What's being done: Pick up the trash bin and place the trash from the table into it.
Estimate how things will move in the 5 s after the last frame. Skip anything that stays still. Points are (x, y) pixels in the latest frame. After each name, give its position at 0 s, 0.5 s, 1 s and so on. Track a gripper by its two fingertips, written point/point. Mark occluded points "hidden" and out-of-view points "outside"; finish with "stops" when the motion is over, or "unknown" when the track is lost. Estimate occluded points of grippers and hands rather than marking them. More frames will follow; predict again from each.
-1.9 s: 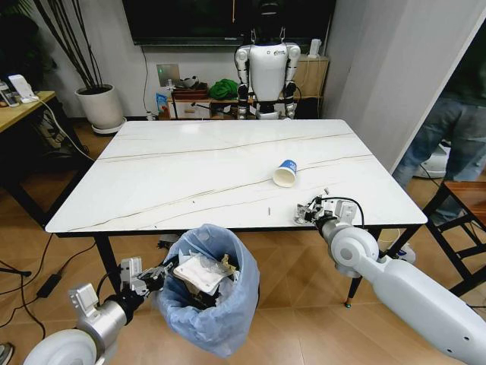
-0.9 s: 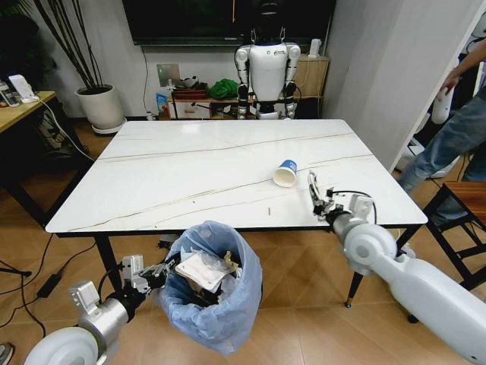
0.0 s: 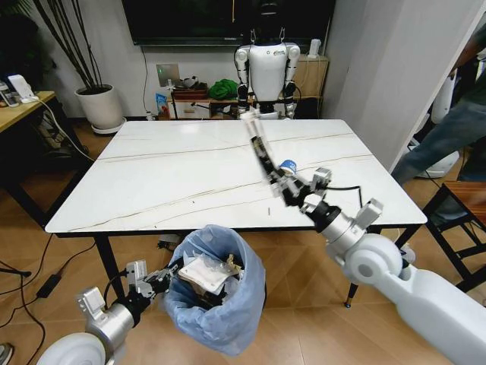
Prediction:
long black and white wrapper: (262, 152) (204, 185) (196, 197) (187, 210) (184, 217) (189, 217) (190, 219) (203, 244) (205, 254) stops
robot's right gripper: (267, 164)/(266, 164) (217, 202)/(217, 202) (200, 218)/(199, 218) (189, 227)/(189, 227) (194, 230)/(194, 230) (198, 230)/(198, 230) (201, 228)/(200, 231) (201, 227)/(197, 236) (209, 207)/(199, 226) (289, 162)/(266, 169) (312, 176)/(289, 179)

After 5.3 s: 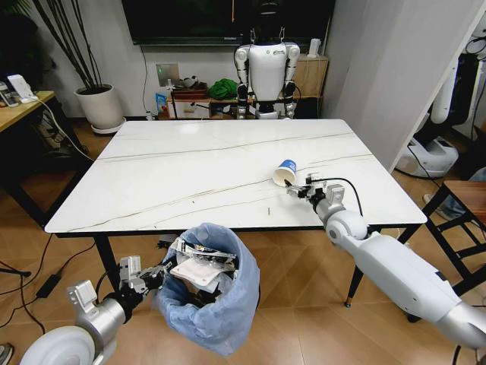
blue paper cup: (286, 173) (285, 173) (284, 173) (283, 174) (278, 161) (246, 160) (213, 205) (203, 224) (203, 234) (219, 249) (225, 259)
robot's right gripper: (310, 177)/(288, 181) (308, 175)/(286, 178) (300, 173)/(288, 174) (293, 175)/(293, 175) (290, 165)/(290, 165) (270, 154)/(270, 154) (236, 195)/(236, 195) (221, 223)/(221, 223) (219, 225)/(219, 225) (222, 222)/(218, 227) (225, 220)/(217, 233)

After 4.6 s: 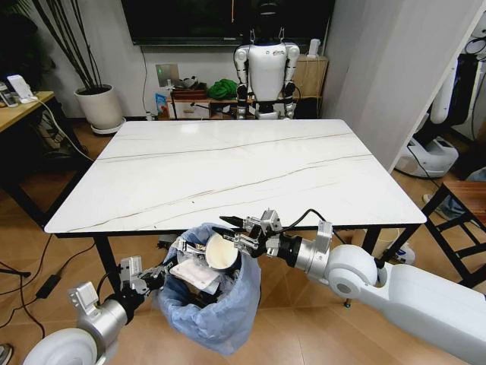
trash bin with blue liner: (209, 287) (208, 287) (206, 288) (203, 291) (200, 294) (198, 299) (189, 297) (178, 293) (173, 292) stops
long black and white wrapper: (205, 251) (200, 246) (198, 247) (195, 249) (192, 251) (190, 255) (183, 254) (175, 253) (171, 253) stops
blue paper cup: (222, 252) (226, 260) (225, 261) (223, 264) (221, 268) (220, 274) (212, 274) (202, 273) (198, 274) stops
robot's left gripper: (175, 258)/(176, 258) (175, 258)/(175, 258) (174, 260)/(174, 260) (169, 261)/(169, 261) (165, 266)/(165, 266) (161, 270)/(161, 270) (151, 270)/(151, 270) (139, 266)/(139, 266) stops
robot's right gripper: (223, 220)/(217, 229) (228, 215)/(217, 229) (296, 153)/(275, 166) (344, 173)/(320, 179) (388, 199)/(361, 202) (412, 215)/(383, 217) stops

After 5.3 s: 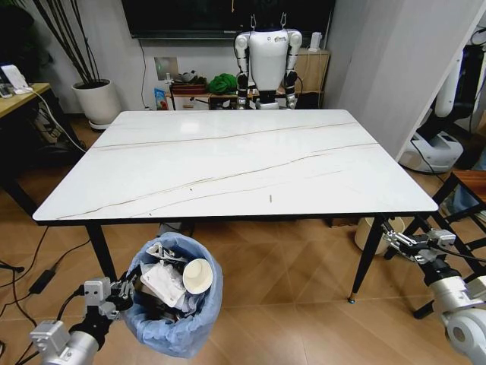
trash bin with blue liner: (173, 295) (174, 297) (174, 298) (176, 301) (179, 303) stops
long black and white wrapper: (172, 256) (172, 258) (171, 260) (170, 264) (170, 266) (169, 268) (170, 269) (170, 270) stops
robot's left gripper: (137, 268)/(137, 268) (138, 270)/(138, 270) (137, 272)/(137, 272) (140, 279)/(140, 279) (141, 282)/(141, 282) (142, 285)/(142, 285) (144, 287)/(144, 287) stops

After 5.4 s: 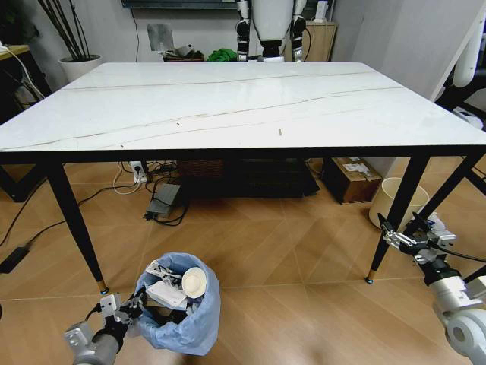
robot's left gripper: (143, 289)/(143, 289) (147, 287)/(147, 287) (145, 289)/(145, 289) (143, 289)/(144, 289) (143, 288)/(143, 288) (144, 287)/(144, 287) (142, 289)/(142, 289) (142, 289)/(142, 289) (142, 289)/(142, 289) (138, 290)/(146, 287) (131, 290)/(154, 282)

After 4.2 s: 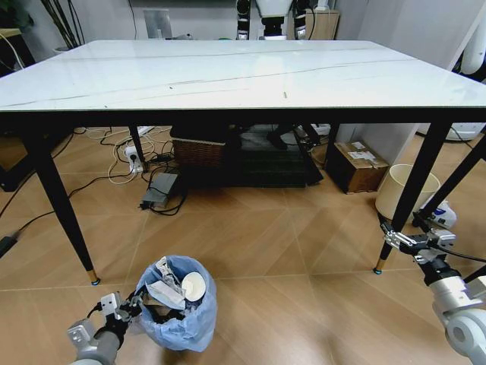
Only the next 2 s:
robot's left gripper: (140, 290)/(144, 288) (135, 291)/(149, 285) (129, 289)/(155, 281) (121, 279)/(149, 272) (85, 271)/(120, 265)

